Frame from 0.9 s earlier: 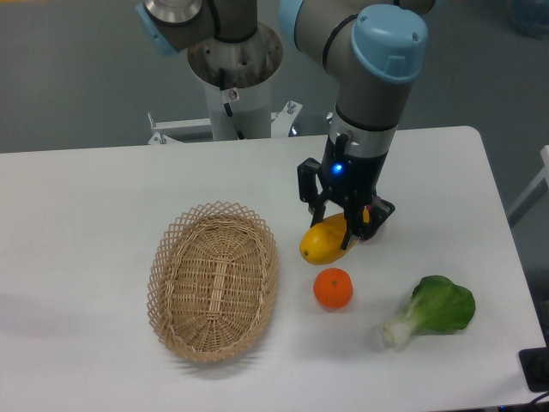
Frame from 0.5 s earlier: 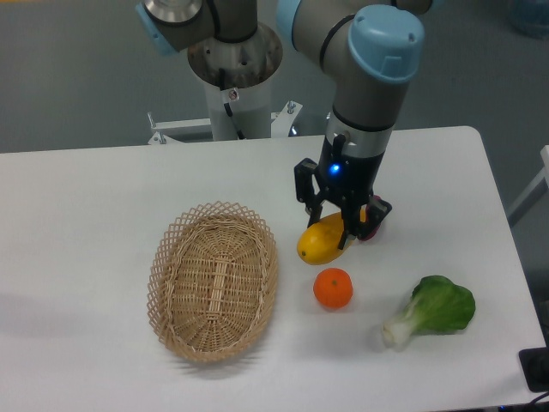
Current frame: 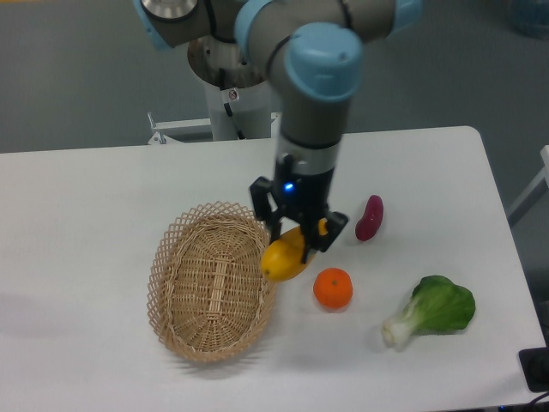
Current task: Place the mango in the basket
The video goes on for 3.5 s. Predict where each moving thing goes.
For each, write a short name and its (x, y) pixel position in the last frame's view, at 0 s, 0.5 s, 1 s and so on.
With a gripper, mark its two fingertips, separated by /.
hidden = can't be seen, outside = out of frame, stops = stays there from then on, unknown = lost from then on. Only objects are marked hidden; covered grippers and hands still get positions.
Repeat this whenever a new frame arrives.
yellow mango: (291, 253) (238, 273) (215, 279) (202, 279) (198, 284) stops
gripper: (308, 256)/(279, 242) (252, 276)/(227, 264) (225, 288)/(204, 275) (207, 290)/(188, 275) (213, 295)/(179, 269) (251, 306)/(209, 282) (344, 277)/(297, 249) (410, 237)/(364, 204)

